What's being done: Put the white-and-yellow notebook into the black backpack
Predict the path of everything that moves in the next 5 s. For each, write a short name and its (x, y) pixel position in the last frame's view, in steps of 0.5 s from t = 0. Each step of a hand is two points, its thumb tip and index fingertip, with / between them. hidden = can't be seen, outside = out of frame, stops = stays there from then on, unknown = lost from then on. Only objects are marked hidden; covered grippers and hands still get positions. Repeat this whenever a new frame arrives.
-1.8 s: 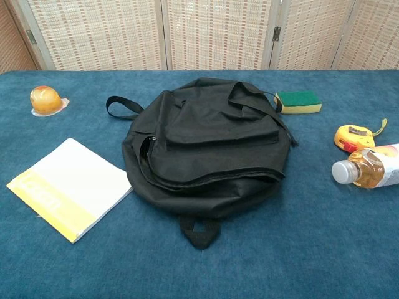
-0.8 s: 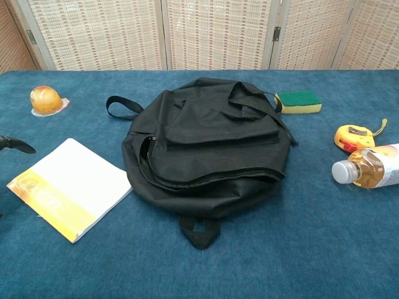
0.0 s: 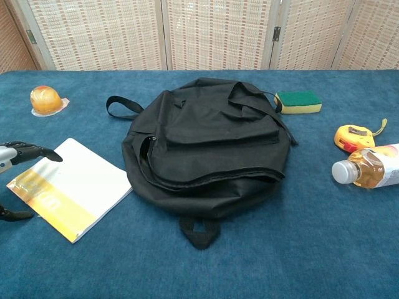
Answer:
white-and-yellow notebook: (72, 188) (75, 186) (84, 178) (86, 170) (83, 166) (62, 158) (46, 120) (41, 107) (42, 107) (59, 113) (108, 124)
left robot hand: (32, 215)/(62, 160) (43, 212)/(70, 160) (56, 196)/(72, 158) (59, 182)/(68, 158) (56, 178)/(58, 165) (37, 165)/(33, 155) (9, 129)/(5, 122) (0, 115)/(0, 109) (0, 114)/(0, 108) (11, 128)/(4, 118) (53, 139)/(50, 125)
right robot hand: outside outside outside outside outside outside (371, 189)/(333, 120) (278, 184)/(251, 135) (255, 165)/(234, 135) (236, 134)/(228, 122) (220, 85)/(217, 80)

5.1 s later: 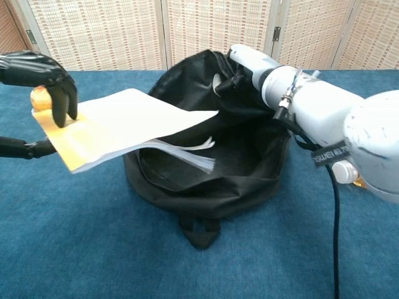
white-and-yellow notebook: (120, 126) (198, 123) (222, 137) (219, 142) (213, 121) (213, 141) (212, 135) (196, 133) (192, 128) (190, 137) (190, 140)
black backpack: (206, 142) (205, 135) (205, 131) (205, 128) (204, 128) (203, 127) (201, 126) (200, 126) (199, 125) (201, 125) (203, 127)
left robot hand: (62, 140)/(61, 126) (138, 126)/(129, 116) (172, 150)/(166, 137) (178, 163)/(171, 150) (167, 133)/(156, 126) (181, 158)/(168, 157) (185, 144)/(173, 148) (175, 138)/(162, 143) (172, 134)/(162, 135) (167, 141)/(179, 123) (153, 151)/(159, 124)
right robot hand: (217, 75)/(215, 71) (203, 62)/(203, 59) (203, 53)/(202, 51) (203, 50)/(201, 48) (199, 50)/(199, 48) (196, 50)/(196, 48) (191, 51)/(193, 48) (193, 52)/(194, 49) (190, 53)/(192, 49) (195, 52)/(196, 49) (202, 51)/(202, 48)

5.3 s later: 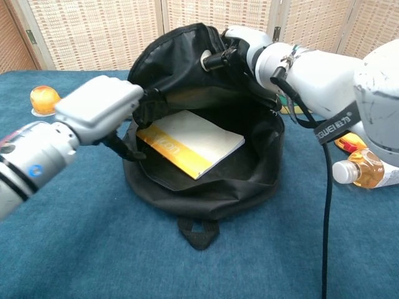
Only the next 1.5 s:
black backpack: (204, 128) (205, 143) (205, 151) (205, 151)
left robot hand: (145, 156)/(148, 124) (65, 135)/(69, 102) (10, 129)/(9, 101) outside
right robot hand: (206, 51)/(205, 48) (212, 74)/(206, 53) (258, 112)/(243, 50) (362, 102)/(342, 64)

